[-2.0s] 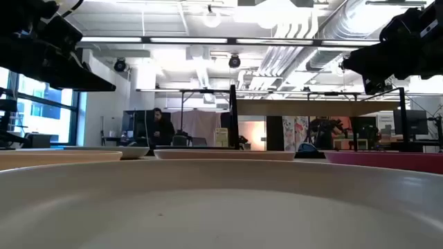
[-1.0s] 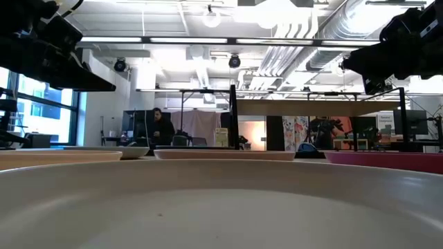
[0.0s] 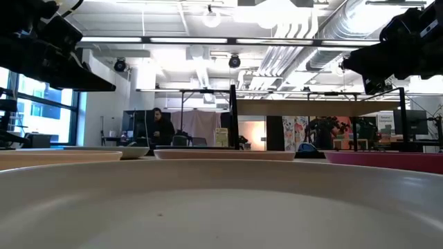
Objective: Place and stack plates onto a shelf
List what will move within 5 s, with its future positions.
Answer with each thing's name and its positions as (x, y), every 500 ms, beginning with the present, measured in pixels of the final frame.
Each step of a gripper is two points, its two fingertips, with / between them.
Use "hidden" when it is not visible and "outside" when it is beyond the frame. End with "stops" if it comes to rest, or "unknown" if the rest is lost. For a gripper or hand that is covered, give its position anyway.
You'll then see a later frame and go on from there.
robot's left gripper: (115, 89)/(112, 87) (115, 88)/(112, 87) (115, 88)/(112, 87) (115, 89)/(112, 87) (121, 65)/(119, 60) (121, 35)/(121, 27) (117, 33)/(118, 23) outside outside outside outside
robot's right gripper: (350, 58)/(344, 64) (350, 58)/(344, 64) (350, 58)/(344, 64) (350, 59)/(344, 63) (350, 59)/(344, 64) (345, 60)/(341, 66) (340, 43)/(337, 52) outside/(357, 0) outside outside/(329, 2) (314, 12)/(314, 20)

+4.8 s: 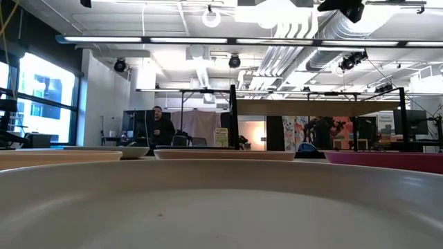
magenta plate: (393, 161) (393, 161) (393, 161) (393, 161) (393, 161) (393, 161) (393, 161) (393, 161) (393, 161) (392, 161) (395, 150)
robot's left gripper: outside outside outside outside outside (129, 7)/outside (127, 13)/(127, 4) (128, 19)/(127, 10) stops
robot's right gripper: (318, 2)/(318, 10) (315, 32)/(315, 39) (332, 54)/(333, 61) (334, 67)/(336, 74) (346, 62)/(351, 75) (364, 93)/(370, 103) (376, 137)/(380, 140) (375, 163)/(380, 161) (367, 166)/(371, 164) (376, 175)/(379, 173) (394, 157)/(394, 157)

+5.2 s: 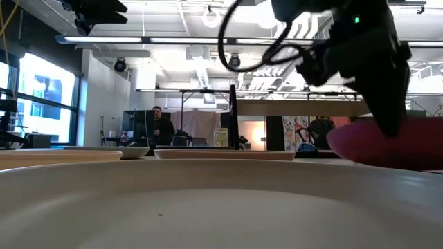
magenta plate: (397, 143) (386, 113) (346, 88) (305, 64) (300, 48) (332, 57) (343, 77) (341, 90) (341, 92) (340, 94) (339, 96)
robot's left gripper: (127, 20)/(127, 11) (128, 20)/(127, 11) (128, 20)/(128, 12) (130, 24)/(130, 16) (131, 27)/(132, 19) stops
robot's right gripper: (391, 135)/(391, 135) (377, 92)/(377, 92) (337, 40)/(337, 40) (301, 47)/(301, 47) (298, 33)/(298, 33) (331, 48)/(331, 48) (349, 71)/(349, 71) (345, 86)/(345, 86) (346, 89)/(346, 89) stops

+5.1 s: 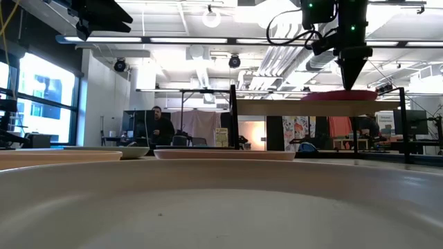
off-white plate: (107, 152) (107, 152) (107, 152) (107, 152) (107, 152) (107, 152) (107, 152) (107, 152) (104, 150) (101, 147) (98, 145)
robot's left gripper: (131, 29)/(133, 22) (131, 28)/(132, 20) (127, 45)/(128, 34) (120, 60)/(121, 48) (139, 97)/(144, 91) (123, 122)/(129, 120) (116, 140)/(121, 141) (111, 149)/(116, 151) (106, 156)/(111, 158) (108, 156)/(109, 156) (110, 144)/(110, 144)
robot's right gripper: (348, 90)/(347, 88) (338, 66)/(338, 68) (342, 48)/(342, 53) (337, 39)/(339, 46) (331, 30)/(334, 38) (324, 30)/(327, 37) stops

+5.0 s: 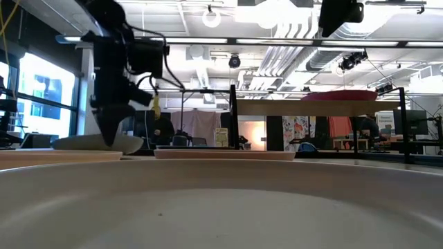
off-white plate: (98, 145) (111, 126) (138, 98) (174, 54) (173, 36) (183, 49) (191, 45) (196, 41) (199, 44) (214, 49) (247, 52)
robot's left gripper: (110, 144)/(110, 144) (114, 124)/(114, 124) (129, 90)/(129, 90) (136, 47)/(136, 47) (121, 31)/(120, 31) (124, 49)/(124, 49) (136, 46)/(136, 46) (146, 41)/(145, 41) (148, 46)/(144, 47) (151, 46)/(139, 47) (173, 13)/(166, 14)
robot's right gripper: (322, 29)/(325, 36) (318, 28)/(321, 35) (315, 30)/(320, 37) (305, 27)/(313, 34) (263, 33)/(272, 43) (248, 52)/(258, 60) (246, 58)/(256, 67) (251, 62)/(253, 64) (252, 62)/(252, 63) (264, 69)/(264, 69) (282, 58)/(282, 58)

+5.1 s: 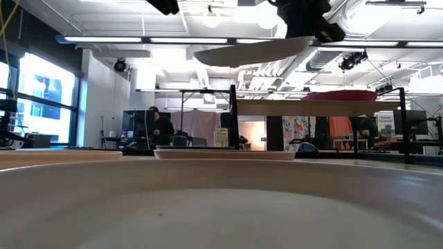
off-white plate: (253, 53) (273, 56) (293, 60) (313, 64) (324, 71) (330, 65) (333, 75) (335, 83) (336, 84) (335, 85) (331, 88)
robot's left gripper: (176, 14)/(170, 15) (186, 32)/(183, 34) (189, 47)/(188, 49) (180, 56)/(180, 60) (165, 59)/(165, 62) (153, 57)/(154, 59) stops
robot's right gripper: (287, 54)/(287, 54) (319, 48)/(319, 48) (331, 54)/(331, 54) (340, 60)/(340, 60) (353, 63)/(353, 63) (364, 57)/(364, 57) (366, 75)/(366, 75) (366, 81)/(366, 81) (367, 81)/(367, 81) (367, 81)/(367, 81) (363, 86)/(363, 86)

